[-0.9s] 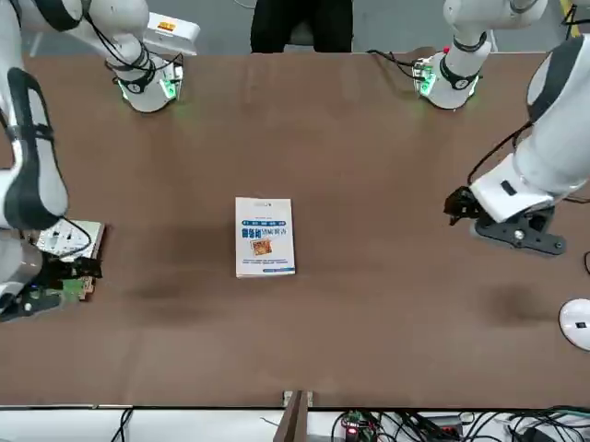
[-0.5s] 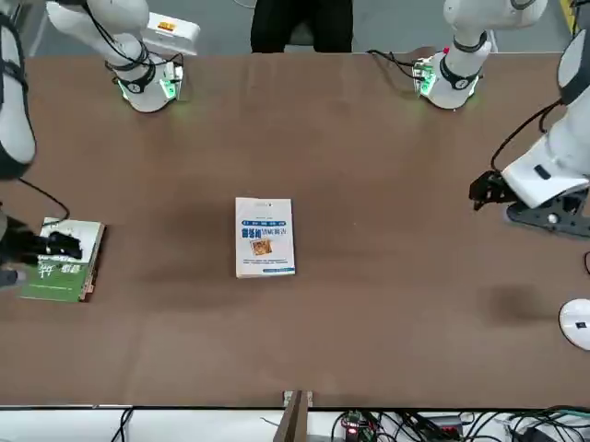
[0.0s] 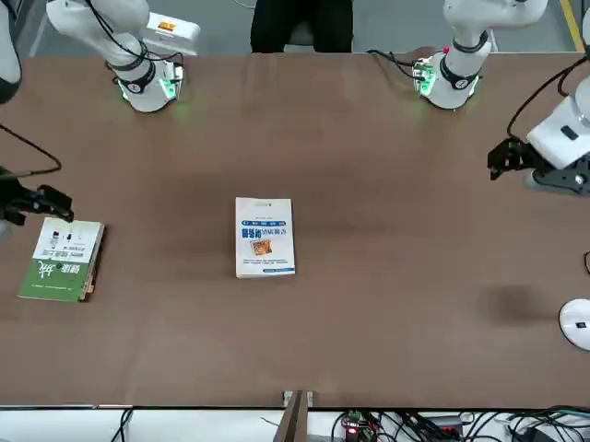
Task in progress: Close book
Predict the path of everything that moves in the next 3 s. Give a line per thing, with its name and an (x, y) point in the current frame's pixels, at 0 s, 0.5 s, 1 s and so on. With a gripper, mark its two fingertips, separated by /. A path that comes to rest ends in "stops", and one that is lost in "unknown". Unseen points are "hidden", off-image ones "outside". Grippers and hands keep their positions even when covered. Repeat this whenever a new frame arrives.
left gripper: (71, 221)/(73, 213) (48, 205)/(51, 197) (28, 190)/(32, 182) (22, 184)/(26, 176) (29, 186)/(32, 178) (36, 187)/(40, 179) (37, 187)/(41, 180)
right gripper: (492, 180)/(489, 168) (507, 154)/(504, 141) (535, 147)/(532, 136) (546, 150)/(544, 141) (538, 151)/(537, 141) (543, 154)/(541, 145) (545, 164)/(544, 154)

